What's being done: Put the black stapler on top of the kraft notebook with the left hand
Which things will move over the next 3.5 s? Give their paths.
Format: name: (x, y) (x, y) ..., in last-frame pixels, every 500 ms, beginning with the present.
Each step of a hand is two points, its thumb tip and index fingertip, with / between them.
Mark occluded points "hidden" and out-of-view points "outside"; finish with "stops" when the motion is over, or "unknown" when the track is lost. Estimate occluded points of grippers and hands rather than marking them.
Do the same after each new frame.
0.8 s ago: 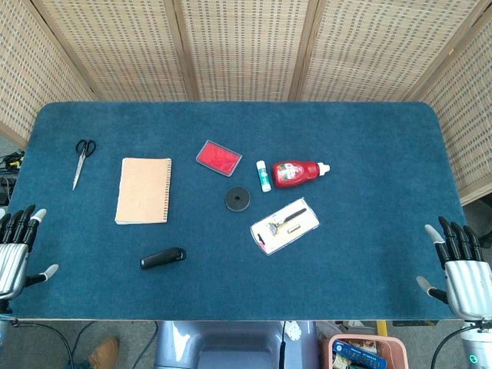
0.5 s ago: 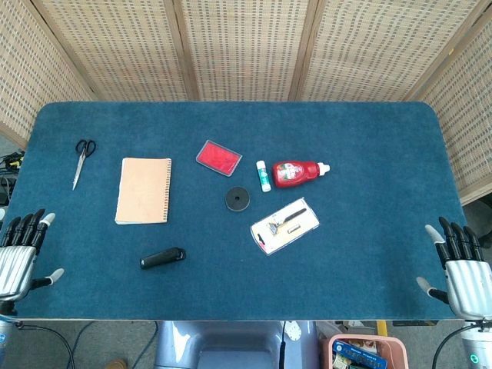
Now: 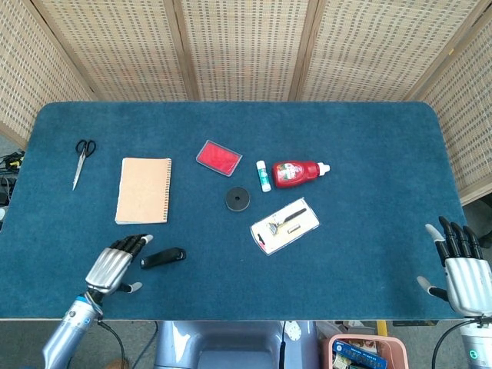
black stapler: (163, 258) (163, 258) (161, 258) (152, 240) (140, 208) (138, 188) (142, 188) (143, 190)
left robot hand: (140, 284)/(151, 237) (157, 278)/(161, 247) (154, 267)/(155, 251) (146, 250)/(145, 235) (134, 219)/(132, 204) (133, 199)/(128, 184) (142, 202)/(134, 178) (137, 205)/(120, 162)

